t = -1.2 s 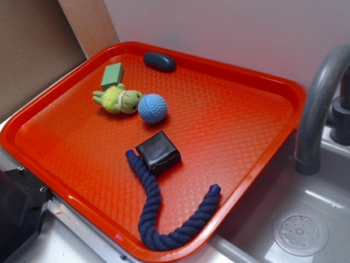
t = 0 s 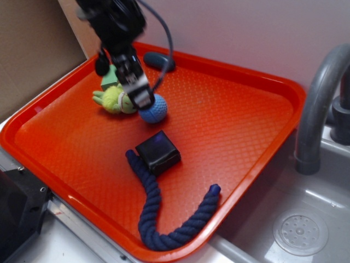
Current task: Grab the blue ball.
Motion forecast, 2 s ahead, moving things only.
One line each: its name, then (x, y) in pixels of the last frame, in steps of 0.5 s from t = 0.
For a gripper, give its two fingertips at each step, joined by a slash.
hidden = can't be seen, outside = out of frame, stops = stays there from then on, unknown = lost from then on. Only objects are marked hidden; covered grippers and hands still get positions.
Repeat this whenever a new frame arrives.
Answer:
blue dimpled ball: (153, 108) (153, 109) (153, 110) (110, 86) (38, 44)
robot's right gripper: (135, 61)/(146, 86) (156, 93)/(165, 121) (159, 101)/(164, 120) (157, 103)/(163, 121) (46, 38)/(60, 46)

